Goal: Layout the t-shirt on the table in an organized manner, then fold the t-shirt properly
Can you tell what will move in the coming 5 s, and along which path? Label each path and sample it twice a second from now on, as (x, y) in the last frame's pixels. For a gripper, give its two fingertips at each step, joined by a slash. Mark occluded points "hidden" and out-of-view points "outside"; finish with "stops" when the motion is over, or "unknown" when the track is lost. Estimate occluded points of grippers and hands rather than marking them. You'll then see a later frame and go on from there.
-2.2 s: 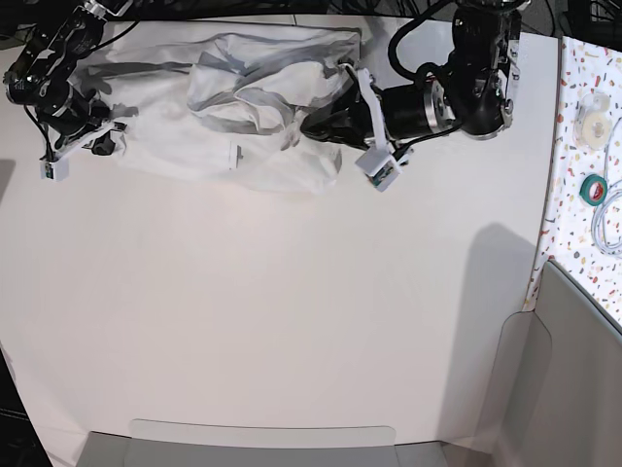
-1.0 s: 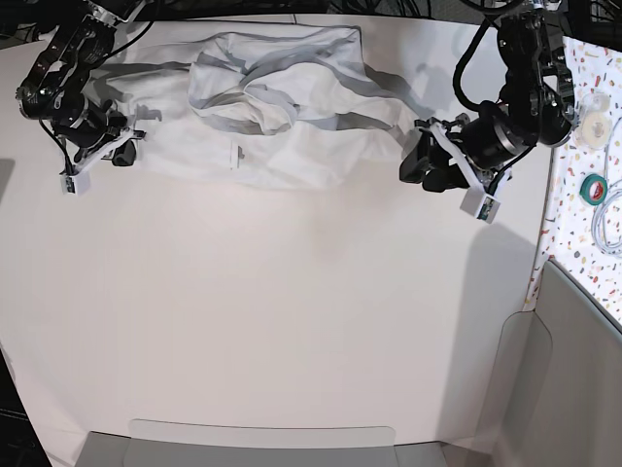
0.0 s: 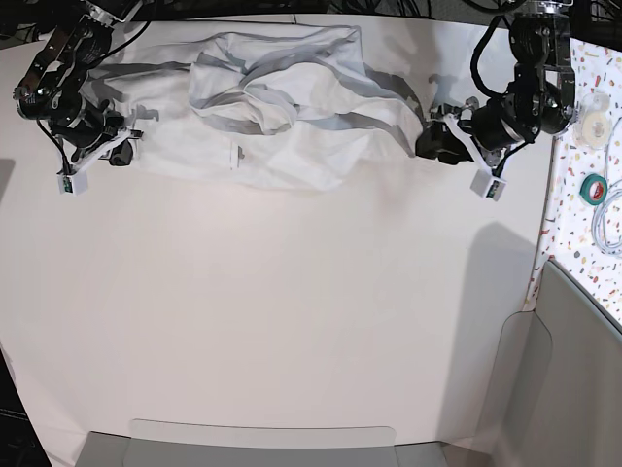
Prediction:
white t-shirt: (246, 107) (244, 107) (237, 106) (227, 104) (208, 98) (202, 97) (205, 98) (197, 95) (202, 96) stops
robot's left gripper: (441, 166)/(422, 161) (410, 152)/(391, 144) (378, 137)/(377, 136) (342, 132)/(341, 131) (281, 93)/(280, 92) (245, 126)/(244, 125) (272, 135)/(269, 130) (233, 101)/(230, 96) (254, 134)/(249, 130) (252, 153)/(245, 150) (308, 203)/(290, 200)
robot's right gripper: (132, 153)/(132, 153) (132, 153)/(132, 153) (136, 153)/(136, 153) (143, 150)/(143, 150) (158, 151)/(158, 151) (160, 148)/(160, 148) (161, 147)/(161, 147) (179, 174)/(179, 174) (216, 194)/(216, 194) (228, 198)/(228, 198) (195, 205)/(195, 205)

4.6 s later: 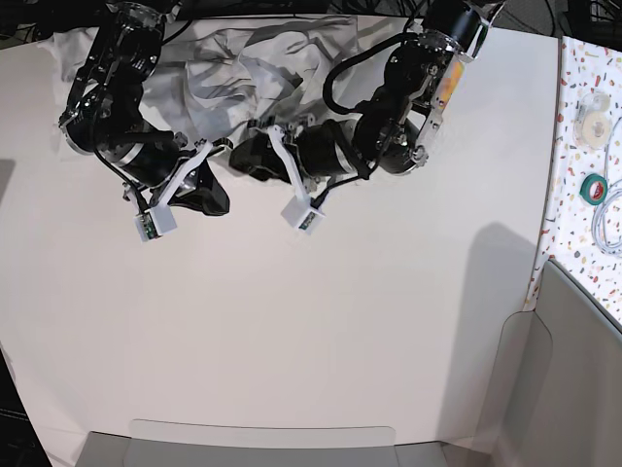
white t-shirt: (202, 96) (203, 97) (201, 97) (188, 98) (175, 98) (172, 111) (175, 124) stops
robot's left gripper: (249, 166)/(237, 160) (337, 195)/(321, 191) (334, 107)/(334, 107) (273, 54)/(273, 53) (230, 66)/(229, 64) (230, 108)/(219, 98) (240, 151)/(218, 139) (235, 134)/(211, 121) (206, 120)/(183, 102) (254, 148)/(229, 134) (264, 143)/(240, 128)
robot's right gripper: (228, 199)/(228, 199) (180, 204)/(180, 204) (149, 183)/(149, 183) (149, 178)/(149, 178) (150, 177)/(150, 177) (149, 171)/(149, 171) (147, 173)/(147, 173) (138, 180)/(138, 180) (136, 179)/(136, 179) (74, 186)/(70, 186) (60, 139)/(47, 133)

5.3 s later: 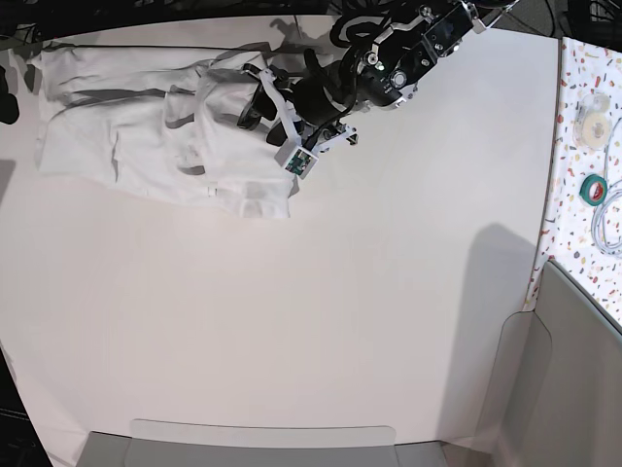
white t-shirt: (175, 126) (176, 126) (183, 128) (190, 129) (195, 130) (204, 136) (218, 145) (256, 153) (294, 161) (295, 162) (295, 168)
robot's left gripper: (266, 142)/(242, 128) (268, 142)/(244, 128) (267, 141)/(243, 127) (267, 141)/(243, 127) (269, 137)/(245, 123) (323, 149)/(298, 140) (354, 125)/(331, 120) (357, 129)/(334, 124) (358, 134)/(335, 129) stops
robot's right gripper: (18, 114)/(9, 103) (59, 113)/(47, 101) (65, 115)/(51, 105) (92, 122)/(78, 113) (97, 116)/(95, 115) (105, 124)/(103, 122) (109, 150)/(106, 150) (280, 140)/(276, 144) (310, 152)/(306, 155) (323, 161)/(319, 164) (331, 184)/(310, 198)

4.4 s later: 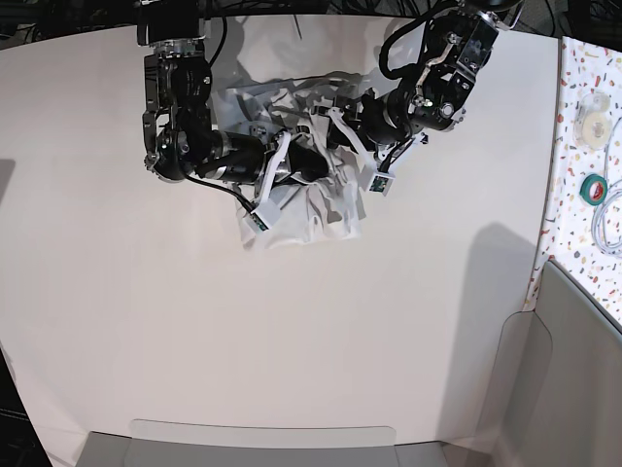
white t-shirt: (295, 161) (295, 167) (295, 173) (295, 173) (295, 174) (294, 175) (291, 175) stops
robot's left gripper: (358, 134)/(335, 130) (358, 135)/(335, 130) (358, 135)/(334, 130) (358, 136)/(335, 131) (356, 137)/(332, 132) (355, 136)/(332, 131) (355, 139)/(332, 135) (417, 187)/(392, 190) (397, 227)/(391, 228) (299, 157)/(298, 157) (317, 222)/(316, 222)
robot's right gripper: (321, 160)/(318, 163) (328, 174)/(313, 184) (351, 193)/(327, 211) (374, 186)/(350, 212) (233, 262)/(205, 275) (236, 192)/(236, 192) (326, 164)/(326, 164) (317, 186)/(317, 187) (215, 239)/(215, 240) (243, 243)/(243, 243) (244, 171)/(244, 171)

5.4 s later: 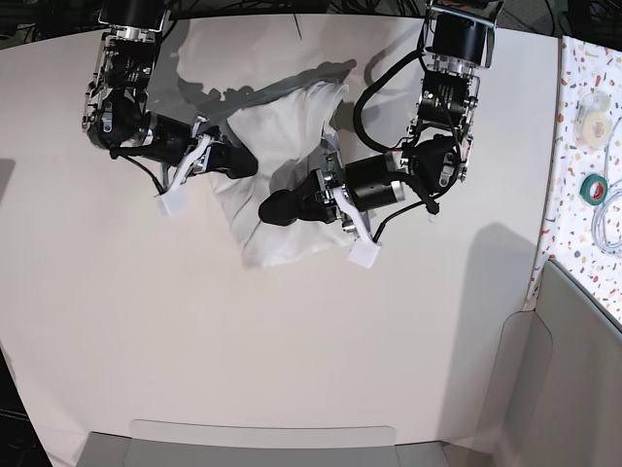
white t-shirt: (289, 173) (291, 172) (291, 173) (293, 171) (299, 169) (306, 167) (308, 165) (306, 163) (306, 161) (297, 165) (307, 158)
robot's left gripper: (270, 221)/(269, 221) (314, 237)/(312, 238) (342, 207)/(340, 208) (384, 261)/(381, 262) (300, 170)/(299, 170) (320, 142)/(319, 144) (331, 127)/(330, 129) (334, 174)/(332, 175) (293, 105)/(291, 105) (341, 108)/(339, 108) (378, 176)/(376, 176)
robot's right gripper: (254, 164)/(254, 164) (258, 162)/(257, 162) (252, 183)/(252, 183) (272, 234)/(272, 234) (281, 258)/(280, 258) (305, 235)/(305, 235) (304, 261)/(304, 261) (289, 297)/(289, 297) (335, 279)/(335, 280) (297, 239)/(296, 239) (261, 183)/(261, 183)

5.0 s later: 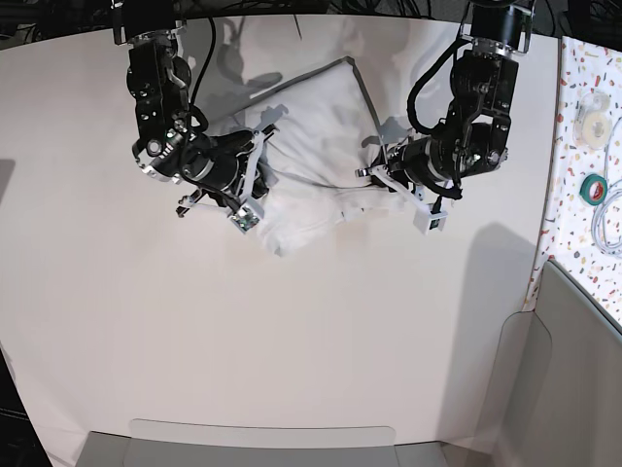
white t-shirt: (307, 158) (306, 160) (311, 162) (240, 169) (137, 165) (49, 151) (13, 146) stops
robot's left gripper: (378, 176)/(376, 176) (383, 208)/(380, 209) (461, 211)/(458, 212) (448, 186)/(446, 187) (432, 184)/(430, 185) (427, 183)/(424, 184) (426, 183)/(424, 184) (426, 184)/(424, 185) (444, 193)/(443, 193) (510, 191)/(508, 191) (565, 112)/(564, 113)
robot's right gripper: (261, 183)/(261, 183) (176, 240)/(176, 240) (313, 188)/(313, 188) (244, 176)/(244, 176) (104, 162)/(104, 162) (23, 151)/(23, 151) (2, 137)/(2, 137) outside (81, 185)/(81, 185) (99, 192)/(99, 192) (127, 112)/(126, 112)

